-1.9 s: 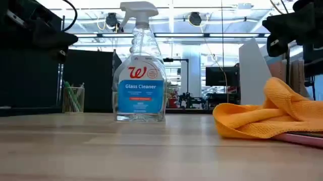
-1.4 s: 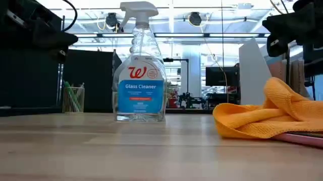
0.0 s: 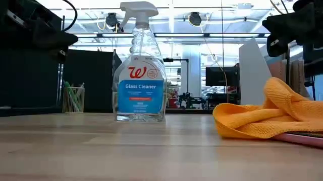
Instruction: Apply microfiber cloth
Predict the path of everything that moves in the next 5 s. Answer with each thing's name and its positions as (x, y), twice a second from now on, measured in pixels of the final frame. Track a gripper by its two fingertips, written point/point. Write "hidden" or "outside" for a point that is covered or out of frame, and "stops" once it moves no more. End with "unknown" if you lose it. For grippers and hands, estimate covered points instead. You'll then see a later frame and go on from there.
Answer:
left gripper: (78, 39)/(76, 40) (78, 39)/(76, 40) (78, 39)/(76, 40) (78, 39)/(76, 40) (78, 39)/(76, 40) (78, 39)/(76, 40) (78, 29)/(73, 41) (77, 6)/(65, 43) (102, 6)/(83, 37) (127, 7)/(101, 31) (147, 10)/(117, 28)
right gripper: (263, 23)/(267, 19) (263, 23)/(267, 19) (263, 23)/(267, 19) (263, 23)/(267, 19) (263, 23)/(267, 19) (263, 23)/(267, 19) (262, 18)/(265, 14) (258, 15)/(261, 11) (257, 21)/(260, 17) (255, 27)/(258, 23) (247, 35)/(250, 31)

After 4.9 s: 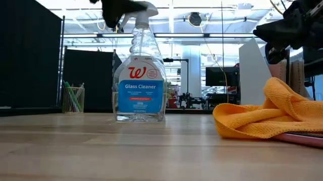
glass cleaner spray bottle: (140, 68) (140, 69) (140, 69) (140, 70) (141, 69) (142, 68) (143, 66) (144, 64) (140, 63) (136, 61) (137, 60)
left gripper: (147, 7)/(116, 26) (148, 23)/(121, 37) (150, 39)/(125, 47) (151, 55)/(130, 58) (155, 55)/(131, 57) (155, 54)/(131, 56) (157, 50)/(132, 53) (156, 45)/(132, 49) (152, 41)/(128, 46) (148, 36)/(125, 42) (147, 29)/(125, 38)
right gripper: (253, 32)/(256, 28) (223, 46)/(225, 43) (193, 60)/(194, 57) (164, 74)/(164, 71) (153, 76)/(152, 73) (172, 76)/(171, 73) (168, 86)/(167, 83) (173, 91)/(172, 88) (175, 94)/(174, 91) (177, 97)/(176, 94) (178, 98)/(177, 95)

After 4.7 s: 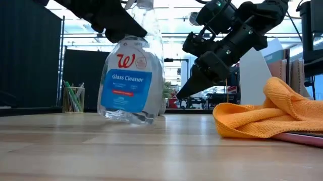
glass cleaner spray bottle: (135, 61) (138, 60) (142, 60) (147, 62) (154, 63) stops
orange microfiber cloth: (275, 112) (275, 112) (275, 112) (275, 112) (275, 112) (275, 112) (275, 112) (275, 112) (275, 114) (276, 116) (282, 104)
smartphone in pink case: (295, 136) (295, 136) (295, 136) (295, 136) (295, 136) (295, 136) (295, 136) (295, 135) (296, 134) (297, 133) (296, 129)
left gripper: (146, 34)/(123, 40) (148, 25)/(126, 37) (137, 39)/(122, 51) (124, 68)/(118, 75) (134, 85)/(130, 84) (130, 59)/(120, 56) (130, 31)/(123, 0) (149, 42)/(154, 2) (159, 54)/(177, 12) (170, 67)/(200, 21) (175, 68)/(203, 23)
right gripper: (178, 98)/(177, 96) (177, 98)/(176, 95) (177, 98)/(176, 95) (177, 100)/(175, 97) (181, 103)/(179, 100) (212, 93)/(206, 86) (281, 57)/(259, 36) (308, 54)/(283, 43) (293, 86)/(279, 79) (279, 119)/(275, 115) (290, 85)/(286, 82)

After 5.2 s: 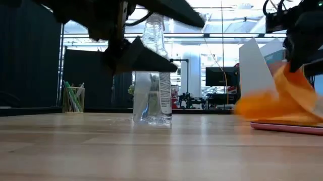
orange microfiber cloth: (284, 100) (282, 105) (281, 108) (281, 109) (281, 110) (281, 110) (281, 111) stops
smartphone in pink case: (296, 128) (296, 128) (296, 128) (296, 128) (295, 129) (295, 129) (292, 112) (268, 44) (218, 37) (212, 49) (207, 57)
left gripper: (177, 69)/(204, 24) (236, 77)/(288, 49) (258, 88)/(317, 76) (255, 100)/(311, 96) (253, 111)/(306, 113) (250, 123)/(301, 129) (233, 103)/(287, 110) (164, 13)/(219, 17) outside outside (136, 69)/(134, 63)
right gripper: (294, 72)/(290, 69) (314, 73)/(303, 65) (321, 105)/(311, 98) (318, 127)/(312, 123) (314, 127)/(308, 126) (311, 128)/(304, 129) (299, 113)/(296, 113) (257, 53)/(262, 44) (208, 43)/(213, 37) (201, 54)/(206, 48) (196, 62)/(201, 56)

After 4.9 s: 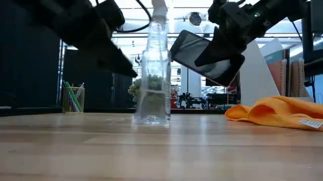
glass cleaner spray bottle: (155, 64) (157, 64) (158, 63) (158, 63) (158, 63) (158, 63) (159, 63) (158, 63) (157, 63) (150, 64) (148, 64)
smartphone in pink case: (207, 58) (208, 51) (208, 47) (208, 48) (208, 48) (204, 44) (187, 33) (173, 31) (176, 34) (209, 41) (236, 55)
left gripper: (136, 75)/(134, 72) (134, 42)/(132, 28) (133, 33)/(136, 18) (142, 30)/(145, 11) (152, 26)/(156, 8) (158, 24)/(166, 11) (160, 24)/(170, 10) (160, 22)/(169, 10) (158, 23)/(167, 10) (144, 32)/(141, 17) (127, 38)/(122, 16)
right gripper: (196, 64)/(201, 57) (197, 56)/(202, 50) (197, 53)/(202, 47) (198, 54)/(203, 48) (198, 54)/(203, 48) (195, 50)/(200, 44) (175, 37)/(179, 33) (163, 33)/(167, 30) (166, 37)/(169, 33) (202, 45)/(207, 39) (230, 63)/(235, 56)

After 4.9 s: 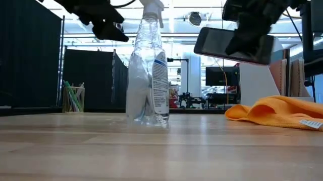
glass cleaner spray bottle: (148, 64) (148, 64) (149, 65) (162, 65) (176, 66) (182, 68) stops
orange microfiber cloth: (280, 114) (280, 114) (280, 114) (280, 114) (280, 114) (280, 114) (280, 115) (280, 115) (280, 115) (274, 103) (269, 105)
smartphone in pink case: (234, 46) (244, 91) (261, 116) (260, 123) (259, 129) stops
left gripper: (128, 39)/(124, 20) (123, 31)/(114, 0) (148, 55)/(147, 12) (183, 65)/(198, 33) (209, 84)/(235, 64) (210, 107)/(222, 99) (214, 117)/(218, 113) (207, 123)/(211, 119) (210, 124)/(214, 120) (216, 125)/(220, 121) (216, 126)/(221, 121)
right gripper: (226, 53)/(232, 46) (246, 105)/(248, 97) (258, 126)/(260, 119) (253, 102)/(255, 86) (250, 84)/(252, 61) (259, 96)/(262, 70) (274, 110)/(273, 95) (270, 104)/(271, 86) (274, 109)/(273, 95) (274, 89)/(268, 84) (256, 91)/(250, 85)

